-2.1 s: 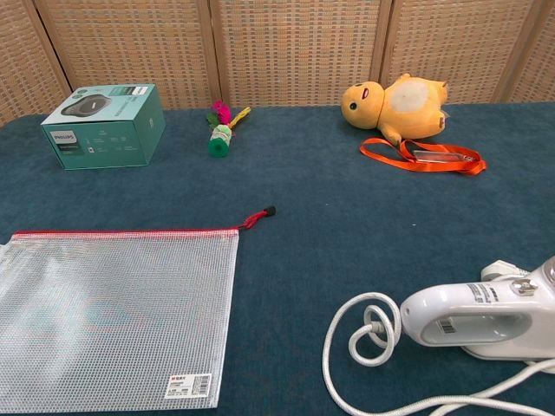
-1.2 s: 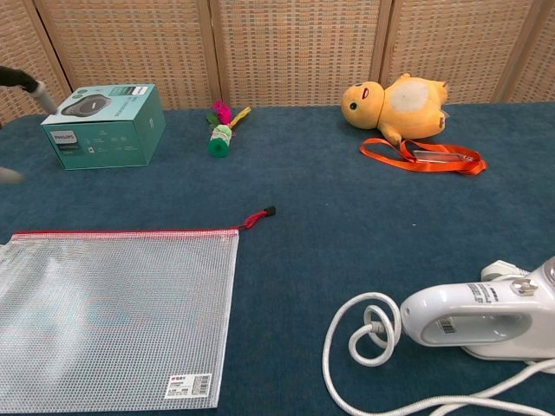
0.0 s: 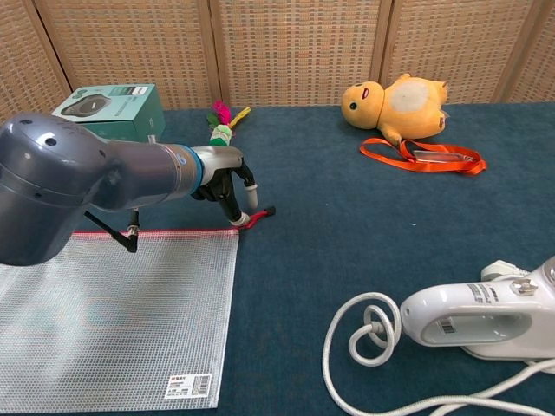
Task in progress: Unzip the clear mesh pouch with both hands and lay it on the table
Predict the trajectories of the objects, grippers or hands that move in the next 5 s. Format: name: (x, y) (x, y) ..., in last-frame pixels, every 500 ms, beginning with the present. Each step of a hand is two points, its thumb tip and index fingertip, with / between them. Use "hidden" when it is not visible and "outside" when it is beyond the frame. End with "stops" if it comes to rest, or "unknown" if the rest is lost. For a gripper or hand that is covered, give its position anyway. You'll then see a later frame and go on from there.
clear mesh pouch with red zipper: (97, 319) (97, 319) (97, 319) (97, 319) (99, 318) (112, 311) (140, 288) (166, 266) (179, 259) (185, 260) (191, 259)
left robot hand: (248, 220)/(254, 207) (253, 220)/(259, 211) (261, 227)/(265, 215) (264, 223)/(265, 219) (265, 218)/(266, 213) (267, 183)/(269, 179) (260, 131)/(262, 127) (262, 94)/(264, 89) (271, 85)/(273, 79) (283, 89)/(285, 83) (288, 88)/(289, 81)
right robot hand: outside outside outside outside outside outside (551, 165)/(495, 94) (463, 162)/(425, 118) (371, 163)/(352, 141) (313, 169)/(310, 154) (279, 161)/(285, 148)

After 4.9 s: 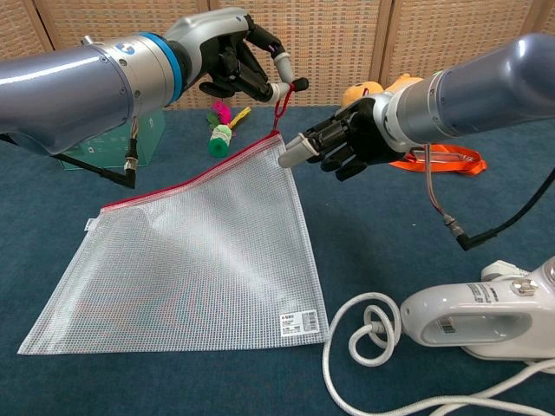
clear mesh pouch with red zipper: (190, 259) (195, 257) (197, 257) (201, 254) (212, 244) (235, 217) (247, 182) (274, 143) (288, 133) (280, 139) (268, 172)
left robot hand: (287, 88)/(289, 82) (290, 84)/(292, 78) (292, 85)/(295, 79) (285, 86)/(287, 79) (259, 91)/(262, 84) (216, 101)/(221, 94) (165, 99)/(170, 94) (106, 80)/(112, 75) (88, 73)/(94, 69) (90, 76)/(99, 53) (75, 69)/(80, 21)
right robot hand: (281, 162)/(286, 148) (273, 159)/(280, 147) (271, 156)/(277, 148) (275, 151)/(280, 148) (281, 136)/(285, 134) (289, 95)/(294, 93) (316, 65)/(321, 63) (368, 41)/(374, 40) (389, 37)/(394, 36) (393, 45)/(404, 34) (416, 67)/(429, 28)

